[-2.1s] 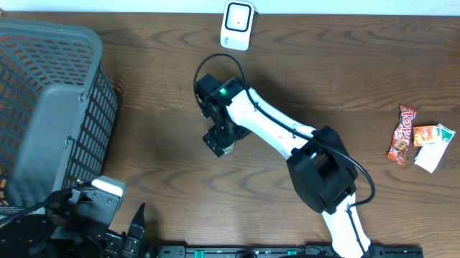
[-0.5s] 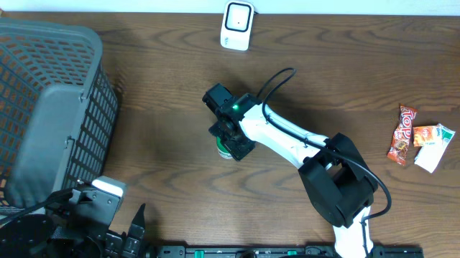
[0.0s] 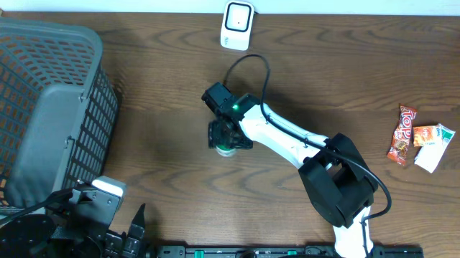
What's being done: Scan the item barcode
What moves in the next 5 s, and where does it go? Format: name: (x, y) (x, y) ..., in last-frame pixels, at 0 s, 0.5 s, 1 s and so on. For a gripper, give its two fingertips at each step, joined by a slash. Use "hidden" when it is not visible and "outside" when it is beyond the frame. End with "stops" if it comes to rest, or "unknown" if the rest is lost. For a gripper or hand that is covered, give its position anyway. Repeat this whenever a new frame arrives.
white jar with green lid: (226, 145) (229, 146) (229, 146) (228, 146) (228, 146) (228, 147) (229, 148) (227, 157) (227, 161) (244, 145) (243, 127)
robot's right gripper: (215, 144)/(239, 143) (219, 152)/(249, 138) (215, 133)/(249, 142) (215, 131)/(244, 149) (216, 136)/(242, 154) (215, 140)/(238, 155) (218, 145)/(236, 156) (211, 153)/(230, 161) (212, 163)/(232, 171) (233, 146)/(249, 159) (230, 134)/(243, 142)

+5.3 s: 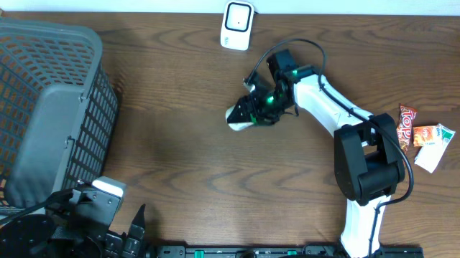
white jar with green lid: (243, 116) (241, 37) (244, 12) (241, 13) (250, 15) (317, 43) (391, 90) (374, 118) (393, 126) (397, 127) (397, 127)
red candy bar: (402, 134) (402, 134) (402, 134) (402, 134) (402, 134) (402, 134) (402, 134) (402, 134) (408, 137) (410, 140) (410, 140)
robot's right gripper: (230, 118)/(244, 120) (229, 46)/(248, 42) (232, 6)/(254, 0) (231, 16)/(250, 11) (232, 22)/(252, 17) (326, 46)/(353, 46) (374, 95)/(395, 106) (364, 114)/(390, 128) (394, 109)/(422, 132) outside (447, 159)/outside

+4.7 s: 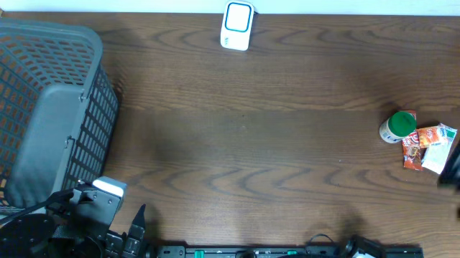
robot's left gripper: (90, 185)/(141, 206) (90, 185)/(141, 207) (90, 185)/(141, 207) (91, 186)/(142, 207) (91, 185)/(142, 206) (91, 185)/(142, 206) (91, 185)/(142, 206) (91, 185)/(142, 206) (103, 148)/(157, 170) (120, 137)/(164, 148) (119, 145)/(159, 147)
robot's right gripper: outside (439, 160)/outside (420, 169)/outside (382, 148)/(429, 147) (346, 136)/(383, 139) (335, 143)/(374, 146) stops

